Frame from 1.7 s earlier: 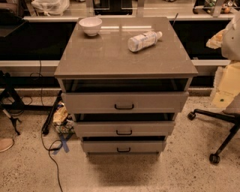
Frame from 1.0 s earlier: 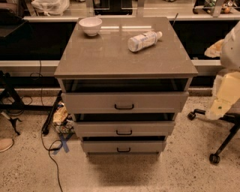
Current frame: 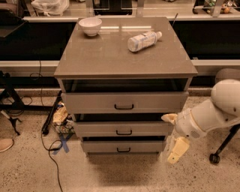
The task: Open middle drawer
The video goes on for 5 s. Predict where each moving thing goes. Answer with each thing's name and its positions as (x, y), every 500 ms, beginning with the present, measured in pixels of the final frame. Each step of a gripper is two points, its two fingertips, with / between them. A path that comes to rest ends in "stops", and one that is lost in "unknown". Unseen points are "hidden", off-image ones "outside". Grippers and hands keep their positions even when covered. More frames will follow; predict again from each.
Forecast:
robot gripper: (162, 118)/(170, 162) (163, 119)/(171, 162) (164, 120)/(172, 161) (164, 120)/(171, 160) (161, 119)/(168, 157) (157, 121)/(164, 159) (152, 120)/(158, 157) (148, 119)/(153, 152) (145, 119)/(148, 146) (143, 119)/(143, 140) (142, 120)/(142, 135)

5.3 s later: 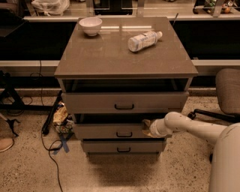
gray drawer with black handle: (124, 126) (124, 127) (124, 127) (124, 127) (124, 127) (124, 127) (124, 127) (124, 127) (124, 129) stops
robot gripper: (143, 121)/(143, 131) (143, 122)/(143, 131) (143, 122)/(143, 132) (143, 122)/(143, 135) (144, 121)/(145, 146) (143, 114)/(146, 148) (142, 114)/(145, 145) (144, 119)/(145, 142) (145, 125)/(145, 137) (146, 126)/(145, 138) (146, 128)/(146, 141)

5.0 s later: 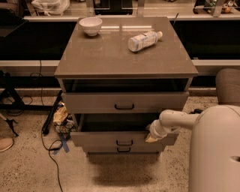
robot gripper: (146, 128)/(146, 141) (146, 128)/(146, 141) (146, 129)/(145, 142) (146, 130)/(145, 142) (146, 130)/(145, 143) (146, 130)/(145, 143) (146, 130)/(145, 143) (146, 129)/(146, 145) (147, 125)/(148, 152) (147, 124)/(149, 156) (148, 128)/(149, 154)

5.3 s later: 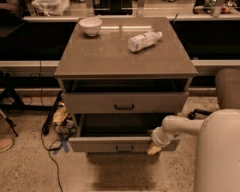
robot gripper: (148, 132)/(149, 153) (148, 135)/(148, 151) (149, 139)/(149, 154) (149, 139)/(149, 154) (149, 140)/(149, 155) (149, 134)/(153, 163) (150, 131)/(155, 167) (151, 130)/(156, 167) (150, 132)/(156, 166) (150, 135)/(154, 162) (152, 142)/(153, 156)

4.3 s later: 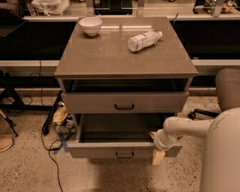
gray drawer with black handle: (125, 137) (125, 138) (125, 140) (125, 141) (125, 143) (125, 143) (125, 145) (125, 146) stops
robot gripper: (149, 133)/(155, 164) (152, 140)/(153, 158) (153, 145)/(154, 158) (153, 147)/(155, 160) (155, 150)/(155, 163) (155, 151)/(156, 164) (156, 153)/(156, 167) (156, 156)/(157, 169) (156, 156)/(157, 170) stops

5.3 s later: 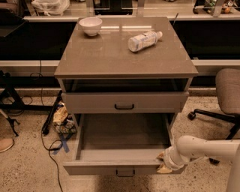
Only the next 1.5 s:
robot gripper: (157, 157)/(157, 171) (159, 150)/(162, 182) (161, 145)/(164, 185) (162, 144)/(166, 185)

